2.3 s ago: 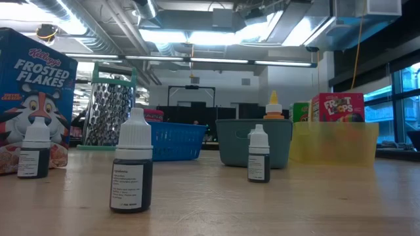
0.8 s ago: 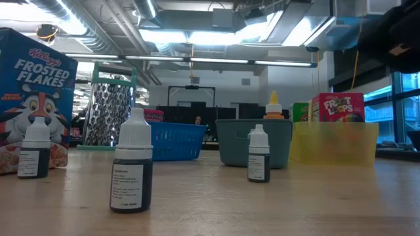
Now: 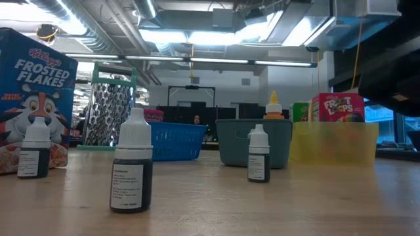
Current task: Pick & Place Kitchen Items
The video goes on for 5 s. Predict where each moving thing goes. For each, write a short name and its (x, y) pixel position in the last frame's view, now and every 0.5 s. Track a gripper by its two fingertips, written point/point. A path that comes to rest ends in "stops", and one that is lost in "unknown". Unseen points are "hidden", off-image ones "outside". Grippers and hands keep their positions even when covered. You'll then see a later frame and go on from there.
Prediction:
small dropper bottle: hidden hidden hidden hidden hidden (242, 52) (242, 72) hidden hidden hidden hidden
robot's left gripper: outside outside outside outside outside (110, 6)/outside (103, 14)/(90, 2) (102, 19)/(93, 11) stops
robot's right gripper: outside outside outside outside (386, 26)/(363, 40) (238, 56)/(239, 61) (234, 78)/(237, 82) (235, 101)/(237, 103) (230, 123)/(231, 124) (230, 137)/(232, 138) (232, 151)/(233, 151)

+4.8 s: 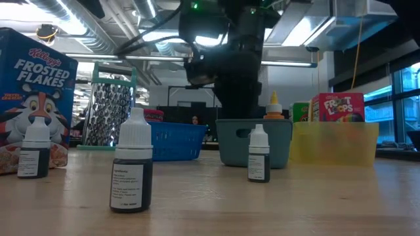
robot's left gripper: (101, 17)/(92, 9) (99, 25)/(89, 18) (96, 35)/(85, 31) (96, 35)/(85, 30) (96, 34)/(85, 30) (100, 20)/(87, 12) outside outside outside outside outside
robot's right gripper: (229, 144)/(230, 144) (228, 152)/(230, 152) (228, 151)/(230, 152) (227, 151)/(230, 152) (219, 138)/(224, 140) (220, 106)/(225, 111) (213, 42)/(217, 51) outside/(227, 4) outside outside outside

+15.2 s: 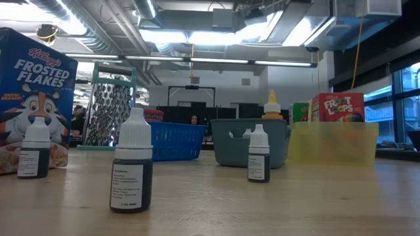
brown snack pouch: hidden hidden hidden hidden hidden hidden hidden hidden hidden (147, 7) (166, 31)
robot's left gripper: outside outside outside outside outside outside outside outside outside outside (175, 6)/(175, 6)

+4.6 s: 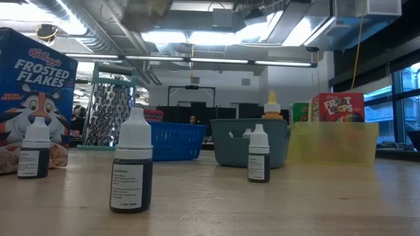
brown snack pouch: (147, 7) (171, 37) (175, 57) (178, 76) (175, 82) (171, 88) (166, 97) (161, 119) stops
robot's left gripper: outside (177, 18)/(177, 18) (182, 55)/(181, 55) (180, 55)/(180, 55) (178, 61)/(178, 61) (172, 74)/(172, 74) (167, 86)/(167, 86) (163, 102)/(163, 102) (166, 99)/(162, 97) (171, 93)/(164, 88) (174, 55)/(164, 46)

